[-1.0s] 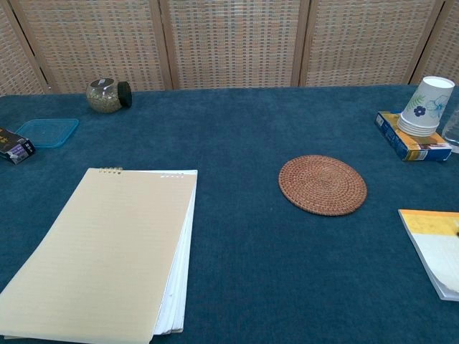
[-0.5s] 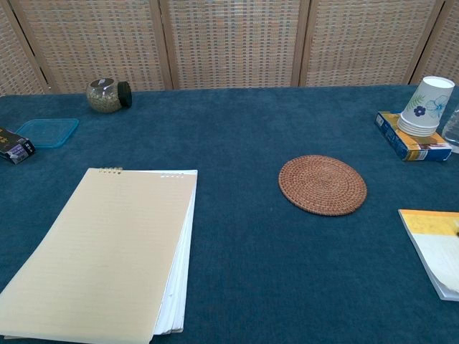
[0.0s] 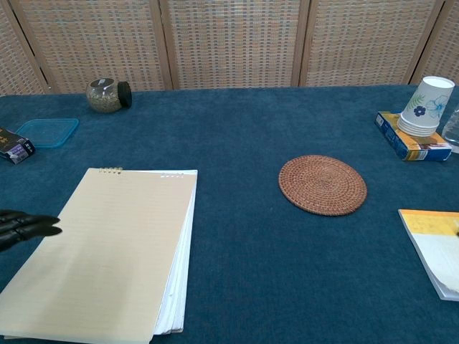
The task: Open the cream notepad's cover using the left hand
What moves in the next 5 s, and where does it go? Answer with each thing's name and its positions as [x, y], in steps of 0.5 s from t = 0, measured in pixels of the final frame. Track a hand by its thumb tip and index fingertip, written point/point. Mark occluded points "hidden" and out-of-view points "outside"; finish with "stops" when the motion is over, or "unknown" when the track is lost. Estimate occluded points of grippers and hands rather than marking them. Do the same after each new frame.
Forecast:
cream spiral notepad: [108, 258] [108, 258] [110, 255] [115, 248] [118, 244] [120, 243] [121, 245] [122, 249] [121, 260] [118, 196] [119, 200]
left black and silver robot hand: [0, 319]/[62, 231] [11, 341]/[86, 251] [20, 334]/[90, 249] [30, 316]/[93, 242] [34, 296]/[98, 221] [37, 291]/[106, 214] [45, 283]/[102, 226] [58, 256]/[80, 250] [29, 233]/[48, 232] [39, 82]/[47, 61] [35, 42]/[26, 9]

